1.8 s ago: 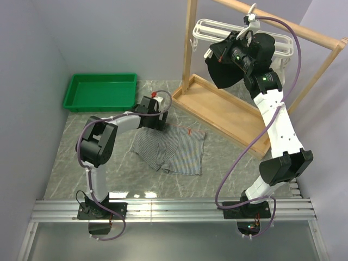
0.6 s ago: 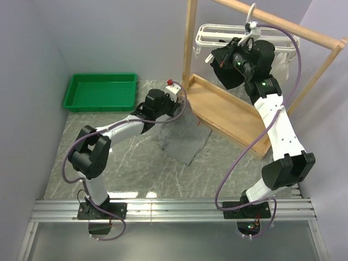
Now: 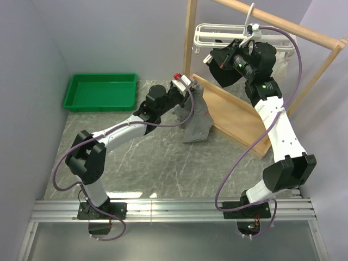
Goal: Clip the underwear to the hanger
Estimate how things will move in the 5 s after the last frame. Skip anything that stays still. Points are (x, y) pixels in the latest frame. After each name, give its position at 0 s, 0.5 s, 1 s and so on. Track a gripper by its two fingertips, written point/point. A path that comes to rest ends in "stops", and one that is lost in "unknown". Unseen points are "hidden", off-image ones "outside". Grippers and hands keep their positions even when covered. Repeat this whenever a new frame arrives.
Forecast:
grey striped underwear: (195, 114) (198, 99) (201, 97) (204, 95) (206, 93) (205, 92) (204, 91) (204, 89) (201, 88) (199, 85) (199, 84)
white clip hanger: (245, 37) (243, 37) (243, 37) (243, 37) (243, 37) (244, 37) (243, 37) (243, 36) (243, 36) (241, 35) (238, 34)
white underwear: (279, 69) (278, 69) (277, 69) (277, 69) (278, 69) (278, 69) (277, 68) (277, 68) (277, 68) (275, 69) (270, 73)
robot's left gripper: (193, 88)/(193, 88) (202, 74)/(202, 74) (203, 74)/(203, 74) (206, 72)/(206, 72) (207, 69)/(207, 69) (209, 67)/(209, 67) (208, 66)/(208, 66) (207, 64)/(207, 64) (205, 62)/(205, 62) (203, 59)/(203, 59) (204, 54)/(204, 54)
robot's right gripper: (211, 52)/(211, 52) (210, 52)/(210, 52) (211, 52)/(211, 52) (210, 53)/(210, 53) (211, 53)/(211, 53) (211, 53)/(211, 53) (211, 53)/(211, 53) (211, 52)/(211, 52) (211, 52)/(211, 52) (208, 52)/(211, 52) (205, 54)/(210, 54)

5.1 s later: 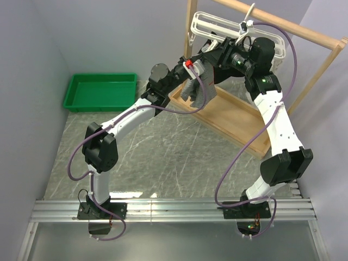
grey striped underwear: (200, 84) (201, 90) (206, 95) (205, 91) (208, 88) (208, 84) (206, 82) stops
white clip hanger: (238, 34) (242, 35) (247, 36) (243, 36) stops
black underwear: (229, 59) (234, 61) (239, 62) (231, 60) (233, 60) (235, 60) stops
white underwear: (269, 74) (274, 70) (279, 65) (273, 68) (276, 69) (273, 70) (272, 72) (273, 76) (270, 80) stops
robot's left gripper: (205, 54)/(205, 54) (203, 58)/(205, 61) (195, 65)/(201, 72) (188, 79)/(196, 89) (208, 96)/(214, 105) (211, 99)/(221, 106) (210, 93)/(212, 94) (200, 94)/(214, 99) (205, 91)/(206, 91) (206, 94)/(206, 94) (210, 92)/(210, 92)
robot's right gripper: (204, 54)/(210, 54) (204, 57)/(213, 57) (206, 77)/(217, 75) (224, 76)/(237, 72) (251, 79)/(262, 79) (243, 115)/(247, 115) (236, 113)/(243, 115) (231, 111)/(237, 113) (231, 106)/(237, 107) (224, 105)/(230, 106) (216, 107)/(221, 108)

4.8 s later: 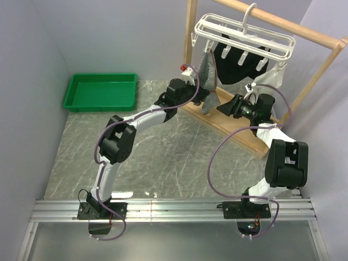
grey striped underwear: (206, 81) (205, 81) (203, 82) (201, 82) (201, 83) (202, 84) (204, 86) (202, 85) (200, 86) stops
robot's left gripper: (209, 93)/(209, 93) (210, 94)/(210, 94) (207, 94)/(207, 94) (200, 94)/(201, 94) (202, 95)/(202, 95) (199, 93)/(204, 94) (174, 103)/(184, 107) (187, 119)/(196, 126) (179, 109)/(179, 109) (199, 114)/(199, 114) (199, 117)/(199, 117)
robot's right gripper: (217, 107)/(223, 108) (213, 104)/(217, 105) (212, 101)/(212, 101) (210, 101)/(218, 101) (207, 105)/(213, 106) (206, 106)/(206, 106) (208, 97)/(208, 97) (209, 91)/(209, 91) (215, 95)/(215, 95) (205, 101)/(205, 101) (199, 114)/(199, 114)

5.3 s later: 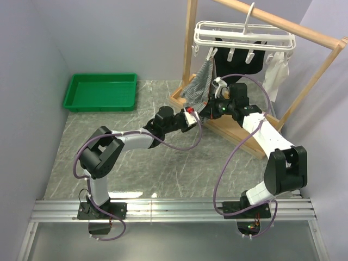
robot's left gripper: (197, 114)/(199, 121) (185, 111)/(192, 126) (178, 109)/(188, 124) (179, 104)/(190, 118) (181, 103)/(191, 117) (192, 103)/(201, 118) (221, 84)/(232, 99) (234, 71)/(248, 83) (234, 68)/(247, 77) (228, 73)/(241, 83) (224, 65)/(238, 75)
robot's right gripper: (200, 114)/(200, 114) (200, 112)/(200, 112) (199, 109)/(203, 108) (204, 107)/(212, 103) (208, 111)/(216, 106) (229, 102)/(239, 101) (246, 88)/(257, 89) (256, 64)/(266, 65) (255, 60)/(264, 60) (242, 60)/(251, 60) (245, 55)/(245, 55)

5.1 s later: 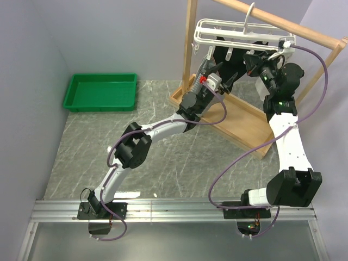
grey striped underwear: (204, 88) (206, 88) (205, 88) (205, 88) (205, 88) (204, 85) (200, 78) (199, 74) stops
white underwear: (270, 76) (273, 75) (271, 76) (273, 75) (272, 76) (267, 81) (259, 90) (258, 89) (266, 87) (259, 92) (263, 88)
robot's left gripper: (223, 63)/(237, 73) (228, 58)/(238, 66) (227, 63)/(237, 71) (225, 64)/(235, 72) (225, 64)/(234, 73) (228, 58)/(236, 65) (229, 63)/(237, 70) (228, 60)/(235, 67) (230, 58)/(237, 64) (233, 60)/(236, 63) (231, 59)/(234, 62)
robot's right gripper: (245, 54)/(245, 54) (238, 56)/(238, 56) (245, 55)/(251, 55) (243, 54)/(251, 55) (245, 49)/(247, 50) (238, 52)/(240, 52) (234, 52)/(237, 52) (234, 53)/(236, 54) (234, 53)/(237, 54) (234, 53)/(236, 54) (230, 55)/(240, 56)

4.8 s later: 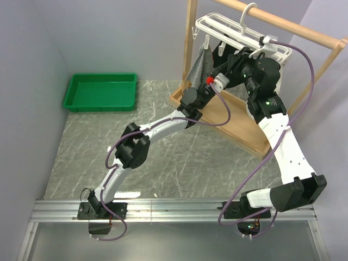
black underwear: (235, 65) (233, 61) (231, 59) (233, 63) (235, 63) (235, 63) (235, 65) (235, 65) (235, 65) (233, 63) (230, 59)
white underwear: (263, 91) (263, 86) (262, 83) (260, 84) (261, 88) (260, 91) (260, 92) (260, 91) (261, 90) (260, 88) (258, 84)
robot's right gripper: (229, 55)/(237, 57) (239, 53)/(249, 55) (236, 51)/(244, 54) (234, 53)/(241, 55) (236, 52)/(237, 52) (238, 51)/(238, 51) (238, 51)/(238, 51) (237, 51)/(238, 51) (238, 52)/(245, 55) (237, 54)/(245, 59) (234, 54)/(240, 57)

